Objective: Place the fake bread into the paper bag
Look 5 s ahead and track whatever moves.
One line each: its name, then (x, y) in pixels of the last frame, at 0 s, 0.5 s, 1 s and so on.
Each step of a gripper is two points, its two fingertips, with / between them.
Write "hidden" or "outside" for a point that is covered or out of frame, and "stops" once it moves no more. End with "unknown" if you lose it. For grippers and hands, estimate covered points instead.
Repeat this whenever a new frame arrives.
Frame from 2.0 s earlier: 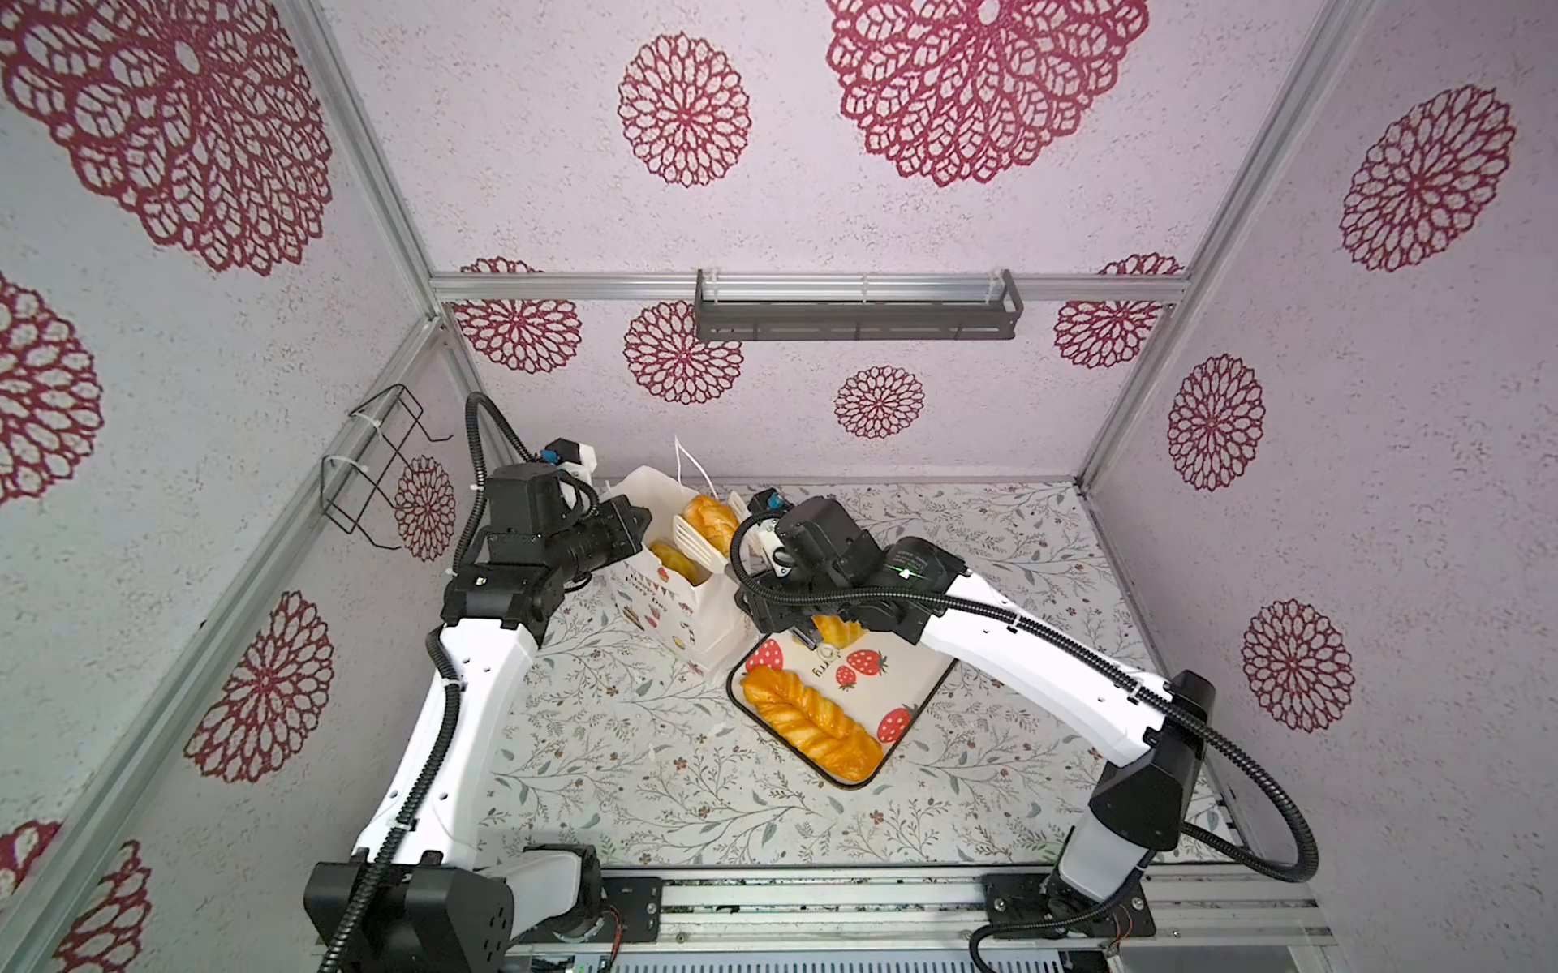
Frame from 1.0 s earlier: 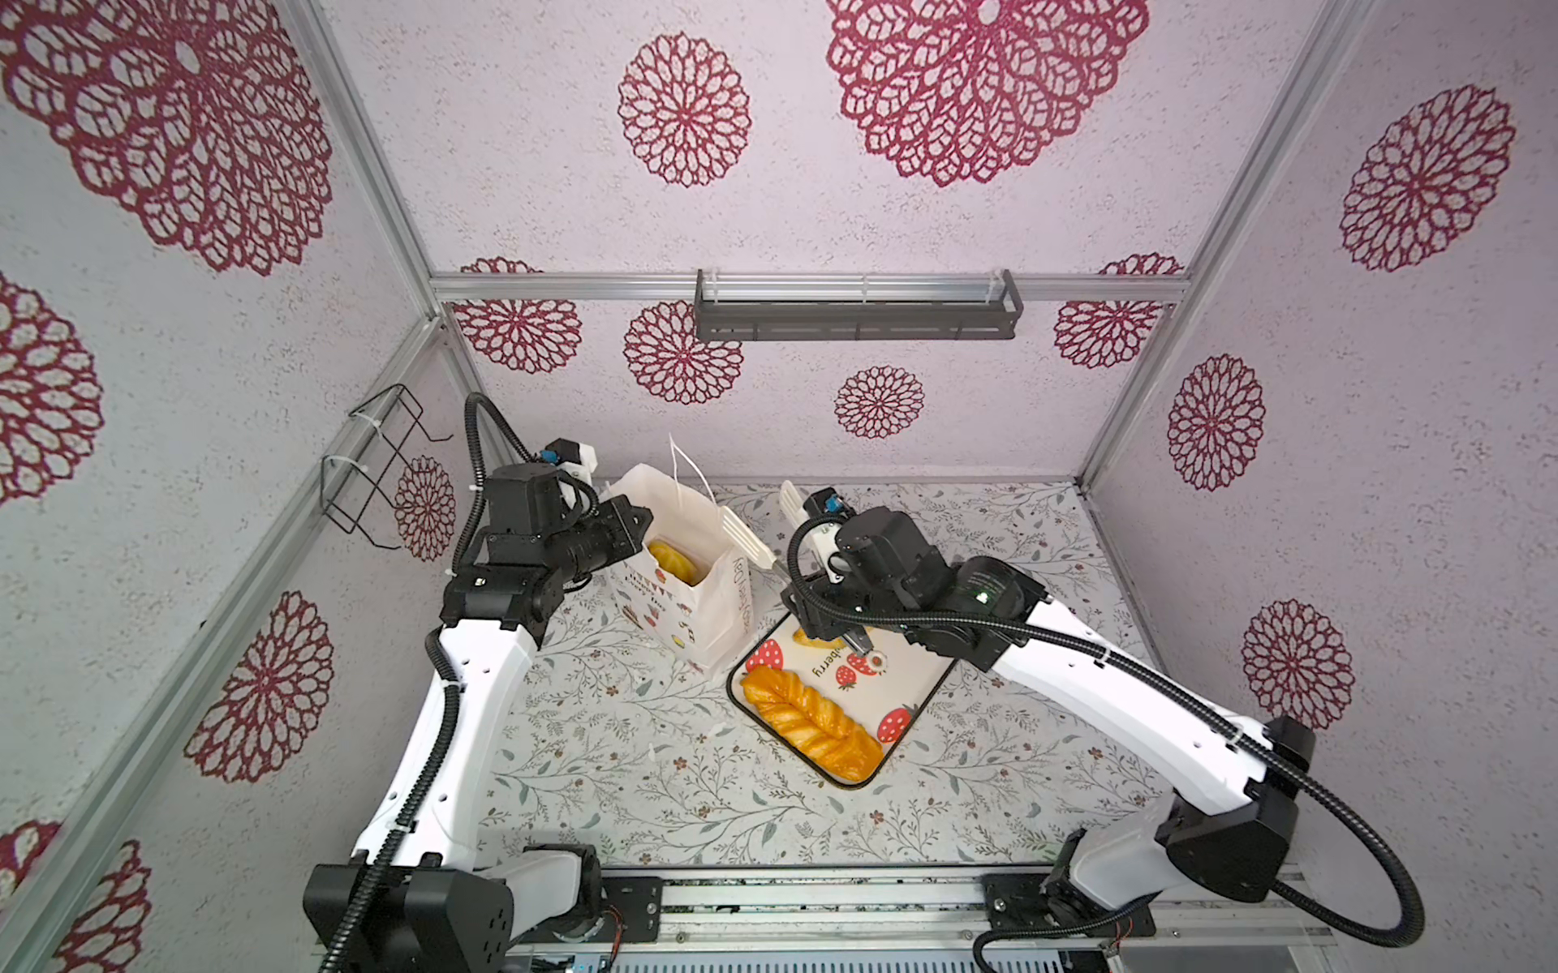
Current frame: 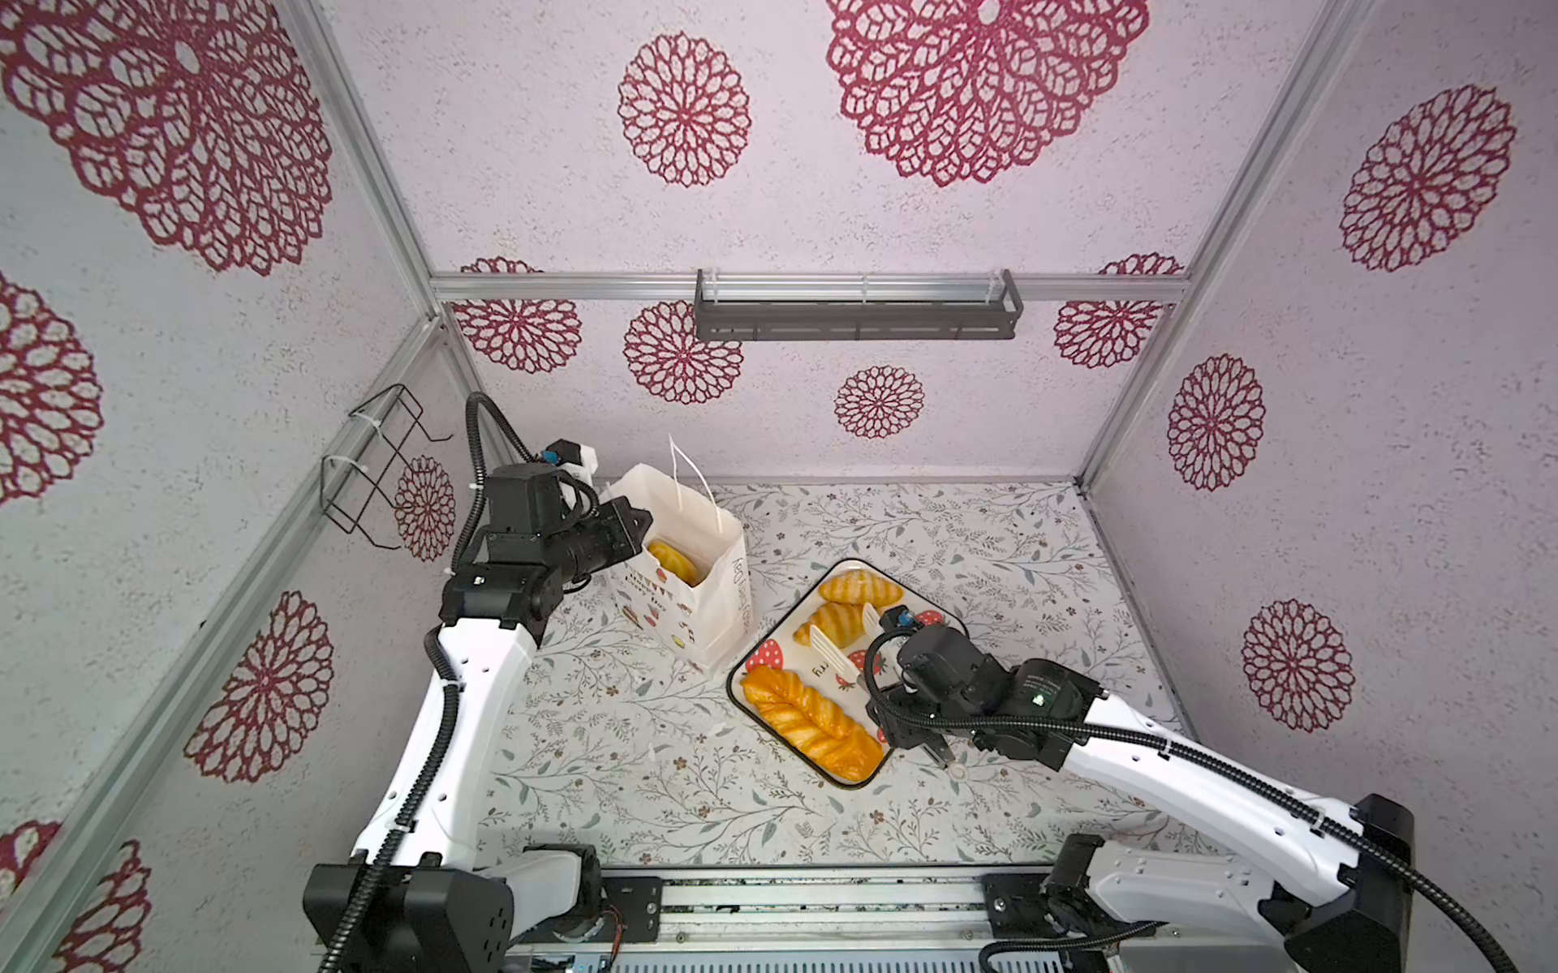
robot's right gripper: (871, 711)/(903, 697) (862, 746)/(894, 727) (860, 760)/(890, 739) (855, 782)/(883, 757) (850, 791)/(870, 769) (847, 793)/(864, 774) (849, 786)/(867, 767) (851, 783)/(868, 764) (857, 783)/(873, 765) (854, 780)/(870, 763) (862, 766)/(869, 758)

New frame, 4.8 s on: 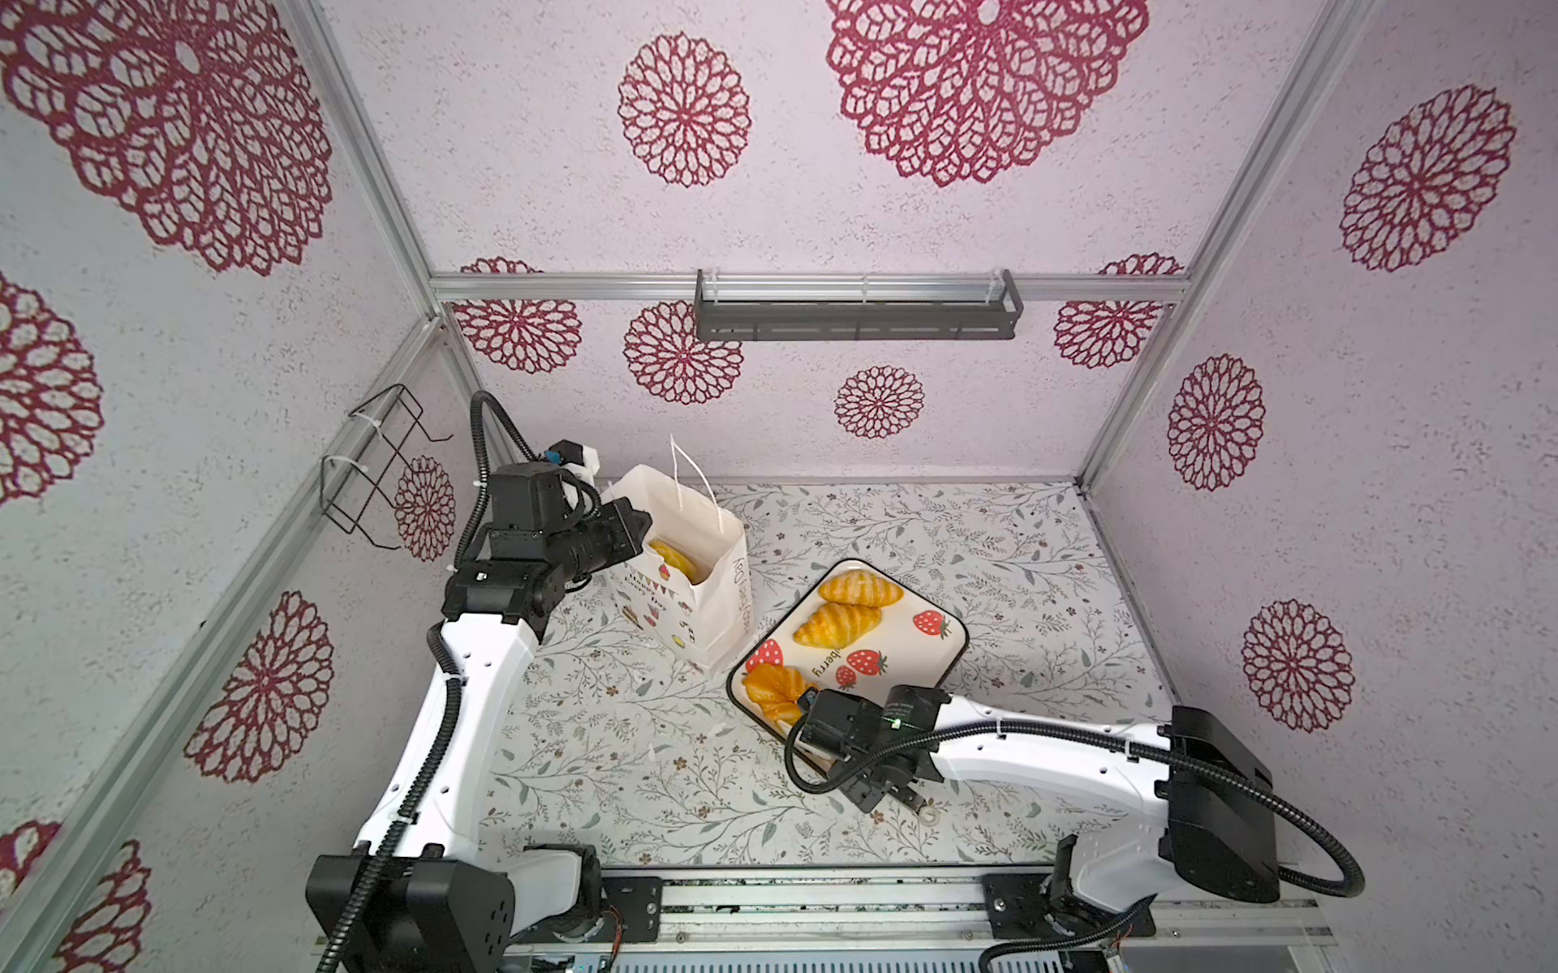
long golden bread loaf: (808, 718) (825, 681) (827, 632) (820, 593) (805, 556) (789, 538) (730, 505) (688, 486) (654, 470) (642, 475) (650, 490)
robot's right gripper: (858, 776)/(868, 764) (874, 737)/(882, 730) (869, 699)/(878, 693) (862, 669)/(871, 663) (852, 641)/(862, 636) (837, 625)/(847, 619) (794, 595)/(804, 588) (751, 562)/(761, 554) (723, 546)/(732, 539) stops

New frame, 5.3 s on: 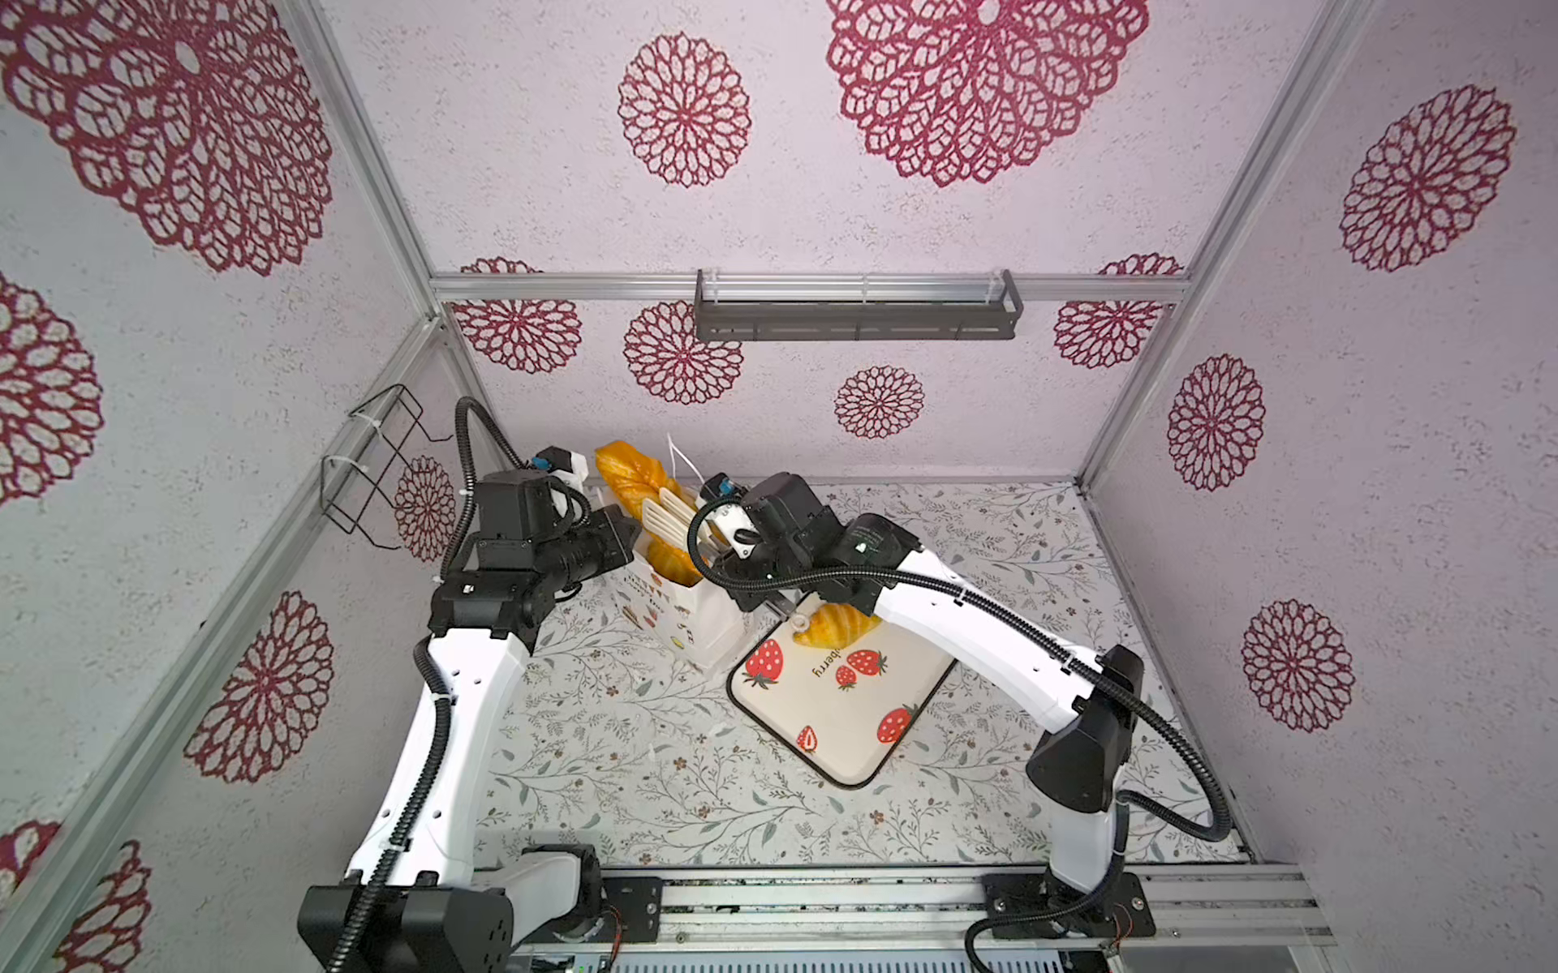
long golden bread loaf: (655, 506) (669, 542) (674, 561) stops
robot's right gripper: (718, 570)/(727, 563) (720, 580)/(735, 569) (722, 573)/(743, 559) (770, 564)/(793, 550) (824, 586)/(846, 575) (846, 597)/(868, 589) (866, 616)/(888, 613) (891, 639)/(912, 638) (906, 668)/(926, 670) stops

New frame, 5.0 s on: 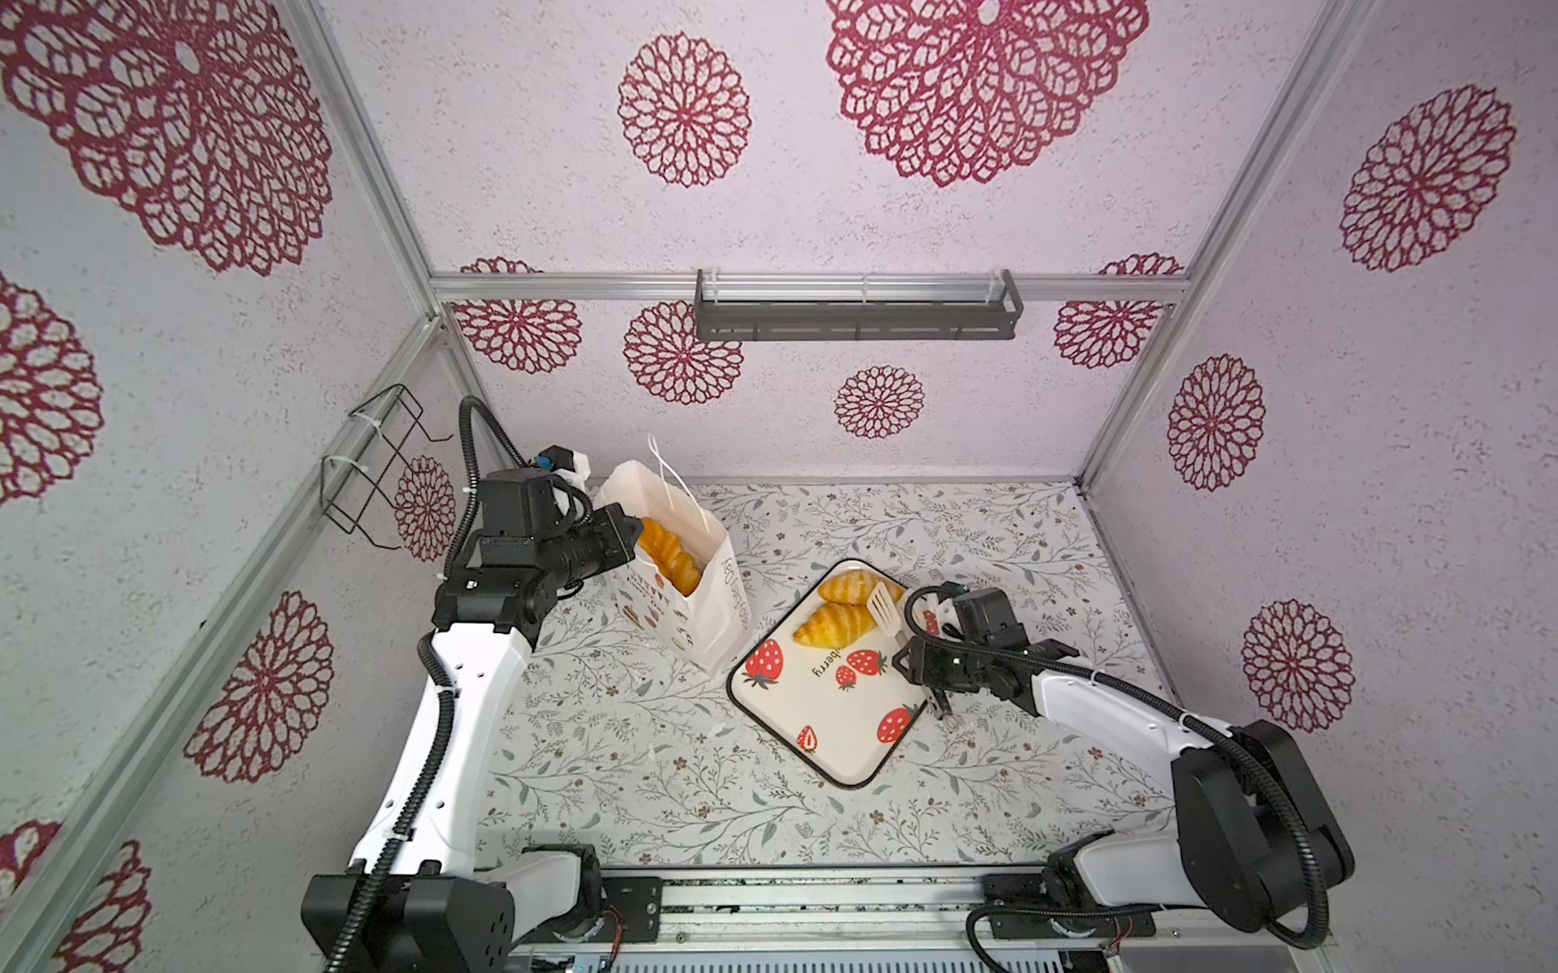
yellow striped croissant: (837, 625) (835, 625) (833, 625) (833, 625) (833, 625) (831, 625) (821, 630) (815, 643) (812, 654) stops
robot's right gripper: (897, 662)/(916, 666) (895, 678)/(914, 682) (892, 682)/(910, 685) (891, 674)/(911, 679) (885, 661)/(905, 666) (881, 665)/(901, 670) (872, 680)/(890, 683) (877, 715)/(896, 716) (883, 751)/(903, 750) (892, 742)/(915, 740) (892, 713)/(916, 707)

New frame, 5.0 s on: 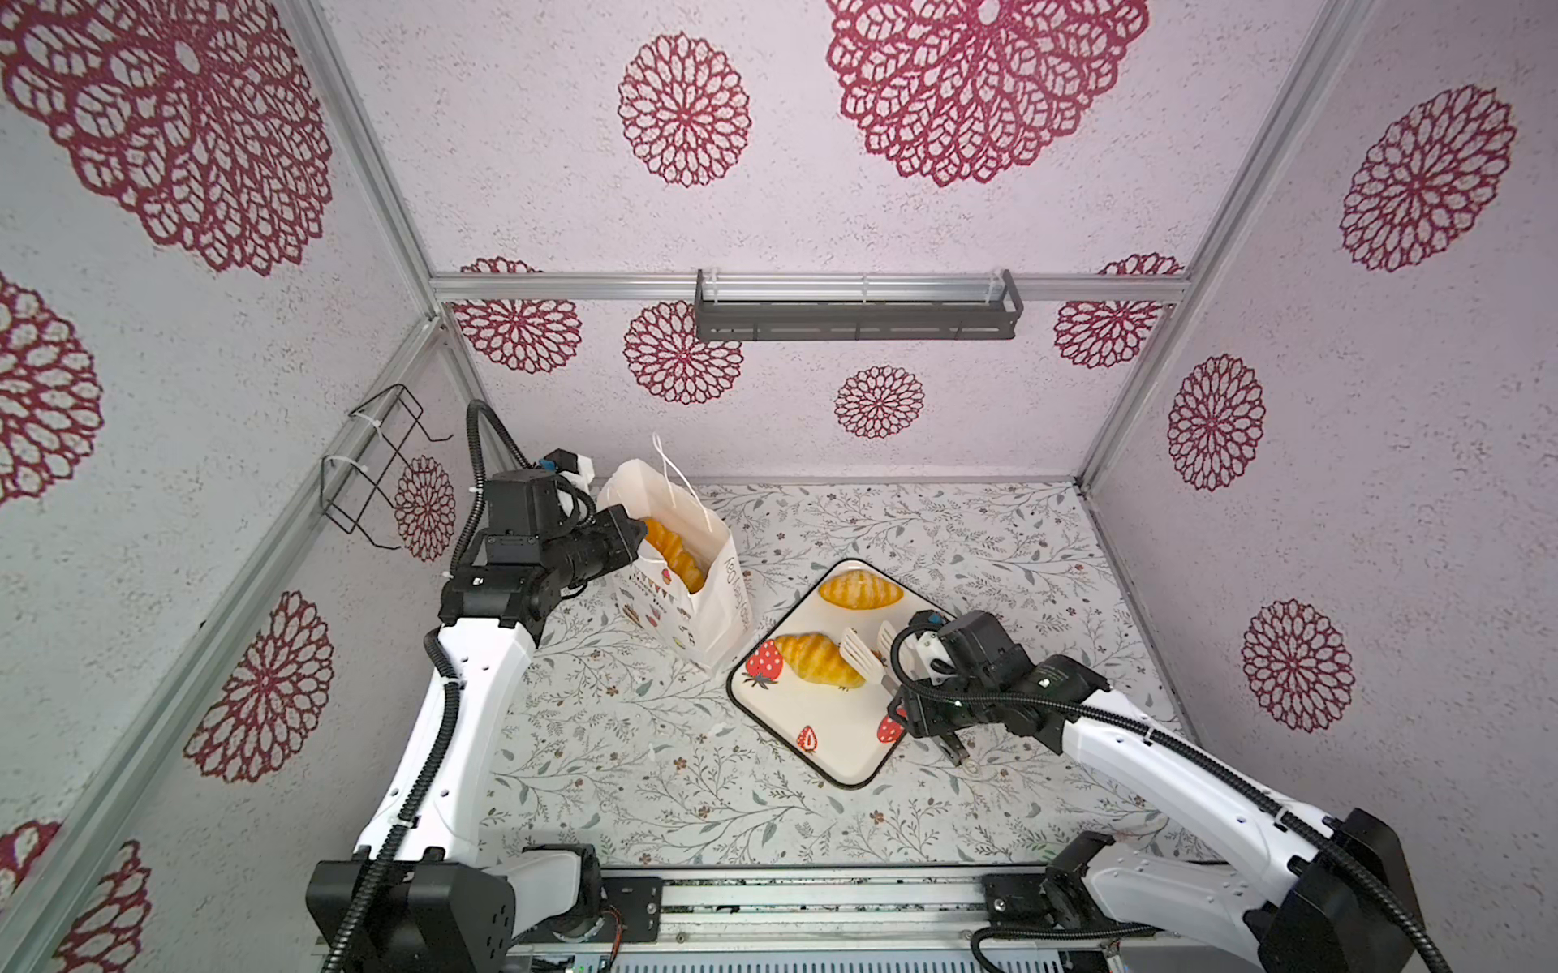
yellow striped croissant: (820, 659) (820, 659) (818, 659) (818, 659) (816, 659) (815, 659) (815, 664) (833, 664) (841, 651) (842, 621) (840, 595)
robot's right gripper: (892, 713)/(916, 707) (882, 696)/(908, 688) (869, 700)/(894, 691) (847, 705)/(874, 692) (843, 716)/(868, 702) (851, 711)/(865, 703) (860, 707)/(870, 701) (879, 700)/(889, 695) (887, 693)/(898, 688) (891, 677)/(901, 674) (883, 644)/(893, 641)

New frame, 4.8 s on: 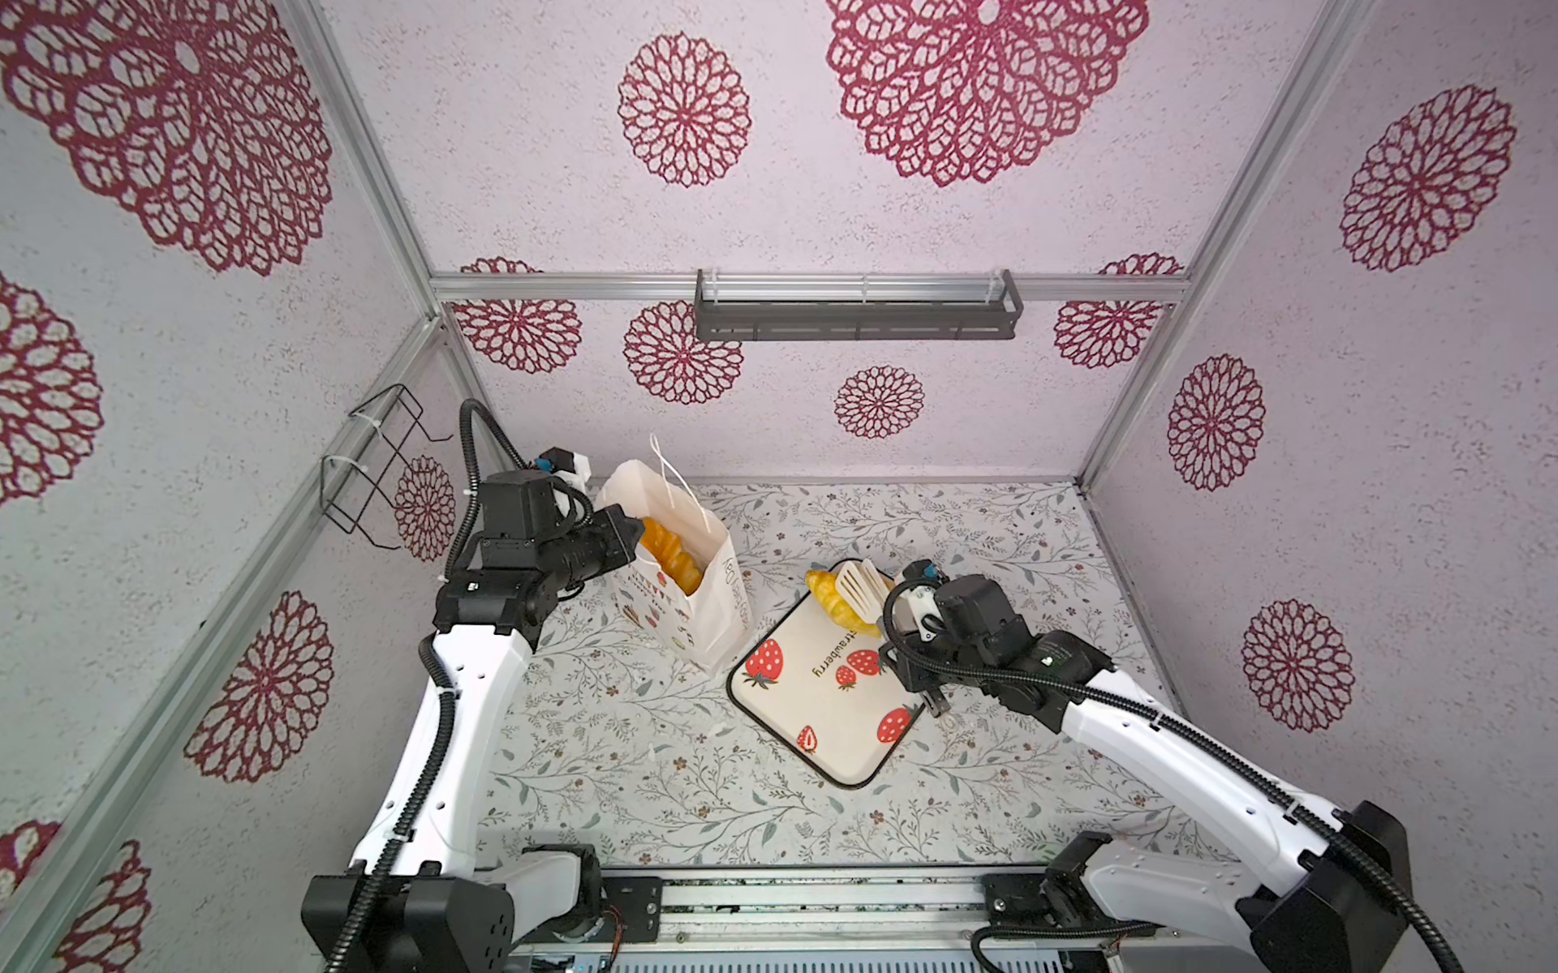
yellow striped croissant: (842, 601) (837, 586) (791, 561) (745, 536) (700, 512) (670, 503) (658, 507) (667, 521) (671, 529) (673, 539) (679, 555)
robot's right gripper: (885, 653)/(895, 650) (880, 638)/(890, 635) (864, 601)/(874, 598) (820, 579)/(830, 576) (764, 570)/(774, 565) (726, 548)/(736, 544) (705, 556)/(715, 553) (716, 568)/(725, 566) (720, 576)/(730, 574) stops

